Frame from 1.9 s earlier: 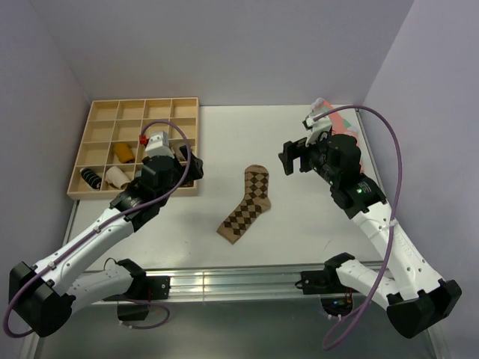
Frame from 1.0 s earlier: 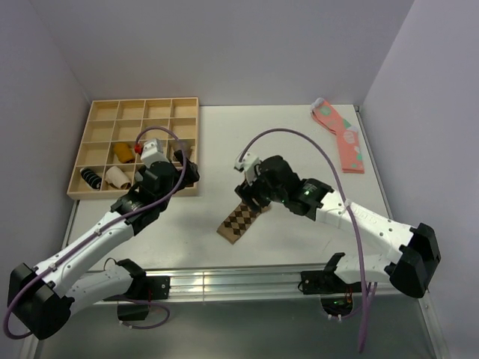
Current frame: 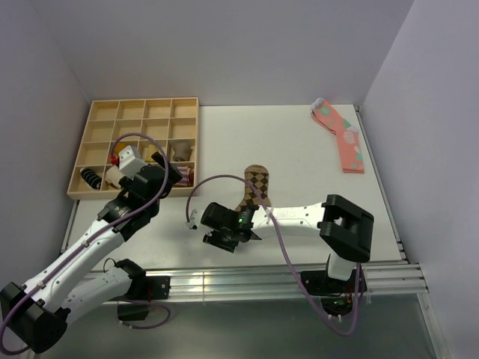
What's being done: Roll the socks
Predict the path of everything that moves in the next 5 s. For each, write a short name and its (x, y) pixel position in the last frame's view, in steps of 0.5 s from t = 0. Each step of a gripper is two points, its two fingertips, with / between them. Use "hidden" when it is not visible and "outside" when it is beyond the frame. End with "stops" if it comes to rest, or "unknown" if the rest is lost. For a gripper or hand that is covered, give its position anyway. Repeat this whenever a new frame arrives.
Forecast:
brown argyle sock: (249, 204) (249, 204) (249, 204) (250, 203) (254, 197) (260, 196) stops
robot's left gripper: (152, 181)/(173, 165) (150, 178)/(170, 163) (152, 178)/(172, 163) (153, 178)/(173, 163) (163, 182)/(181, 171) (193, 181)/(210, 178) (224, 194)/(237, 198) (236, 207)/(248, 213) (237, 215)/(247, 221) (240, 215)/(248, 220) (243, 212)/(251, 216)
robot's right gripper: (224, 246)/(228, 236) (225, 240)/(228, 231) (225, 241)/(229, 232) (227, 236)/(228, 235) (238, 222)/(239, 221) (251, 223)/(251, 223) (257, 221)/(257, 221) stops

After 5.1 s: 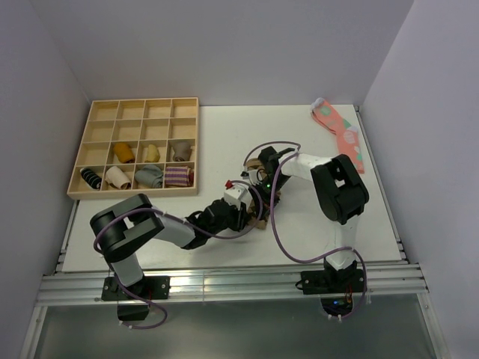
brown argyle sock: (263, 194) (267, 192) (268, 191) (270, 190) (274, 191) (276, 191) (276, 190) (277, 189) (274, 187) (267, 185) (266, 185)
robot's left gripper: (245, 212)/(250, 215) (256, 214)/(256, 214) (261, 213)/(261, 213) (263, 214)/(263, 214) (268, 214)/(268, 214) (269, 214)/(269, 214) (269, 213)/(269, 213) (269, 213)/(269, 213) (269, 213)/(269, 213) (267, 210)/(267, 210) (268, 208)/(268, 208)
robot's right gripper: (258, 220)/(258, 220) (258, 215)/(262, 213) (271, 199)/(275, 197) (283, 190)/(286, 188) (276, 209)/(278, 206) (276, 214)/(278, 211) (277, 211)/(278, 209) (290, 198)/(292, 197) (292, 188)/(293, 188) (274, 181)/(275, 180) (283, 173)/(285, 172)

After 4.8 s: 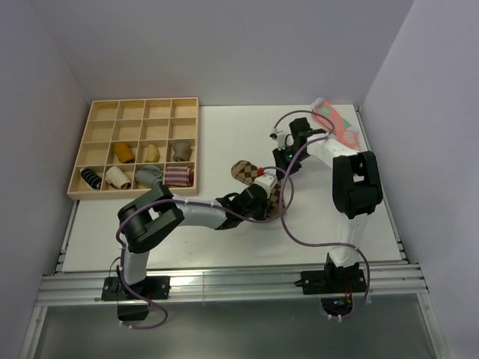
brown argyle sock: (265, 185) (268, 185) (269, 185) (270, 184) (271, 183) (272, 183) (274, 182) (275, 182) (277, 182) stops
robot's left gripper: (268, 209)/(268, 209) (267, 208)/(267, 208) (268, 208)/(268, 208) (272, 207)/(272, 207) (272, 207)/(272, 207) (274, 207)/(274, 207) (274, 207)/(274, 207) (273, 206)/(273, 206) (271, 205)/(272, 205) (251, 189)/(259, 188) (261, 177)/(269, 174)
robot's right gripper: (277, 179)/(279, 178) (286, 180)/(288, 178) (290, 203)/(293, 195) (285, 225)/(285, 216) (282, 219)/(282, 208) (280, 218)/(280, 209) (283, 212)/(282, 204) (286, 213)/(286, 208) (286, 213)/(286, 210) stops

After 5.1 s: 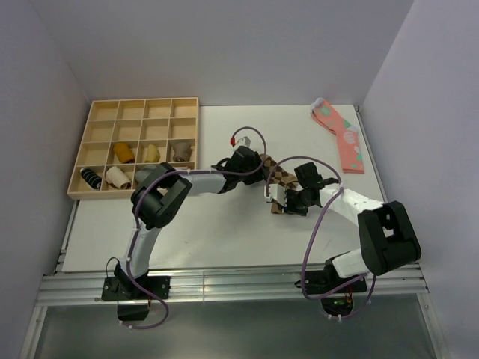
brown argyle sock: (281, 181) (282, 181) (283, 181) (284, 180) (272, 180) (263, 181) (257, 183) (254, 184) (257, 185) (261, 186) (262, 185)
robot's left gripper: (262, 178)/(270, 174) (268, 181)/(276, 177) (275, 182)/(281, 178) (280, 181)/(280, 181) (266, 181)/(266, 181) (255, 180)/(255, 180) (248, 183)/(248, 183) (245, 186)/(246, 185) (240, 191)/(245, 191) (268, 193)/(273, 197) (270, 203)/(275, 207)
robot's right gripper: (289, 212)/(289, 210) (290, 213)/(291, 210) (291, 213)/(291, 210) (291, 213)/(292, 210) (290, 208)/(291, 206) (283, 207)/(283, 206) (278, 209)/(279, 208) (278, 208)/(279, 208) (281, 210)/(282, 210) stops

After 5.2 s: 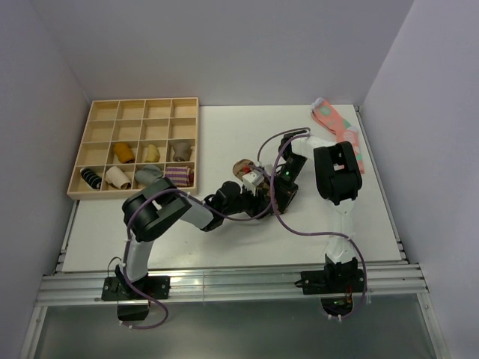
robot's left gripper: (270, 204)/(275, 209) (274, 207)/(274, 207) (276, 203)/(276, 203) (275, 202)/(276, 202) (273, 200)/(274, 200) (270, 201)/(270, 201) (269, 205)/(269, 205) (268, 206)/(269, 205) (268, 206)/(268, 206) (263, 207)/(265, 207) (258, 205)/(261, 204)
robot's right gripper: (281, 212)/(282, 211) (282, 212)/(282, 211) (279, 204)/(284, 200) (288, 187)/(295, 183) (299, 196)/(301, 187) (286, 213)/(286, 201) (280, 211)/(279, 200) (278, 213)/(277, 202) (277, 210)/(276, 202) (274, 206)/(274, 205) (273, 210)/(273, 208)

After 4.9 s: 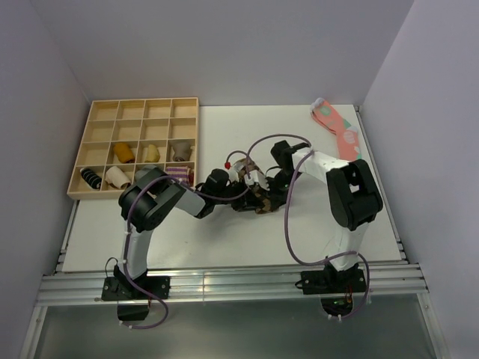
brown argyle sock: (257, 185) (260, 191) (263, 192) (264, 193) (265, 193) (266, 193) (268, 194) stops
robot's left gripper: (260, 206)/(263, 205) (250, 204)/(254, 204) (246, 203)/(251, 206) (263, 203)/(270, 209) (266, 208)/(272, 215) (271, 212)/(272, 213) (275, 213)/(275, 213) (271, 212)/(272, 212) stops
robot's right gripper: (273, 209)/(273, 207) (275, 215)/(275, 214) (281, 214)/(281, 213) (281, 214)/(281, 214) (281, 214)/(281, 213) (282, 214)/(283, 213) (283, 213)/(284, 209) (283, 190)/(287, 184) (287, 203)/(289, 193) (286, 214)/(285, 202) (281, 217)/(280, 204)

